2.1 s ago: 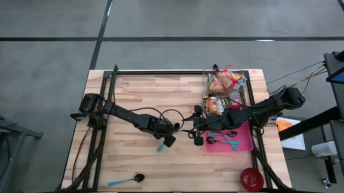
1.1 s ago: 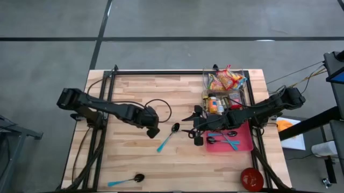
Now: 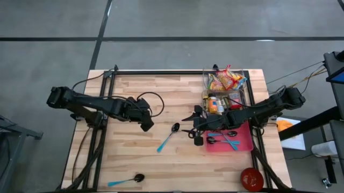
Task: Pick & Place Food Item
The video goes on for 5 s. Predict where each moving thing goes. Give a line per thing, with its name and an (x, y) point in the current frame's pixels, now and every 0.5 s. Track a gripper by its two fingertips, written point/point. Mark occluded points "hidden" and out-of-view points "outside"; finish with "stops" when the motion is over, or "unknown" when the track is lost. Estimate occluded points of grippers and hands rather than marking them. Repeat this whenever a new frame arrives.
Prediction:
teal-handled spoon: (168, 137) (168, 137) (168, 137) (168, 137) (168, 137) (168, 137) (168, 139) (167, 138) (174, 137) (192, 134) (211, 132)
robot's right gripper: (181, 130)/(182, 121) (181, 130)/(181, 121) (172, 137)/(170, 129) (170, 142)/(168, 134) (172, 140)/(170, 133) (173, 140)/(170, 133) (172, 138)/(171, 137) (171, 138)/(171, 137) (172, 136)/(172, 135) (194, 134)/(194, 134) (219, 134)/(220, 134)

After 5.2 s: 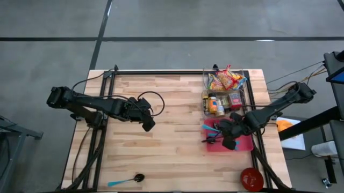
robot's left gripper: (145, 108)/(153, 117) (145, 108)/(153, 117) (145, 108)/(153, 117) (145, 108)/(153, 117) (145, 108)/(153, 117) (145, 108)/(153, 117) (145, 108)/(153, 117) (145, 108)/(153, 117) (145, 106)/(152, 117) (145, 110)/(154, 117) (134, 130)/(145, 135)
robot's right gripper: (224, 134)/(224, 133) (230, 133)/(230, 133) (226, 135)/(227, 135) (225, 138)/(227, 133) (214, 134)/(215, 129) (199, 122)/(200, 117) (192, 118)/(193, 112) stops

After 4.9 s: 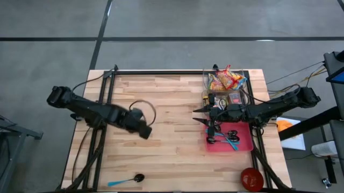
teal-handled spoon: (127, 180) (127, 180) (127, 180) (127, 180) (127, 180) (127, 180) (128, 179) (137, 168) (154, 152) (174, 135) (179, 133)
robot's left gripper: (138, 125)/(148, 131) (126, 147)/(138, 150) (128, 172)/(139, 178) (131, 175)/(138, 184) (130, 177)/(133, 183) (130, 176)/(132, 179) (132, 174)/(132, 174) (138, 166)/(138, 166) (151, 148)/(151, 148) (174, 131)/(174, 131) (188, 124)/(188, 124)

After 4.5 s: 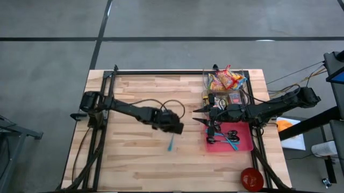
teal-handled spoon: (174, 135) (179, 133) (184, 132) (187, 131) stops
robot's left gripper: (174, 131)/(174, 131) (188, 124)/(188, 124) (189, 128)/(189, 128) (187, 129)/(188, 129) (185, 129)/(189, 129) (191, 122)/(193, 125) (176, 116)/(176, 116) (148, 113)/(148, 113) (136, 114)/(136, 114) stops

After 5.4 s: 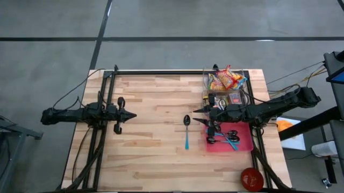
robot's right gripper: (193, 118)/(193, 112) (192, 118)/(193, 113) (194, 119)/(196, 115) (187, 122)/(190, 119) (185, 121)/(188, 117) (184, 128)/(189, 126) stops

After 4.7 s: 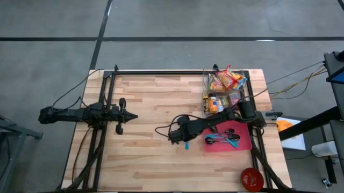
teal-handled spoon: (187, 131) (187, 131) (188, 131) (189, 128) (198, 127) (218, 131) (224, 135) stops
robot's right gripper: (184, 129)/(188, 127) (185, 129)/(188, 128) (187, 129)/(187, 128) (183, 126)/(183, 126) (193, 125)/(193, 125) (216, 127)/(216, 127) (226, 128)/(226, 128) (222, 133)/(222, 133) (220, 134)/(220, 133) (219, 138)/(220, 131) (214, 136)/(215, 129)

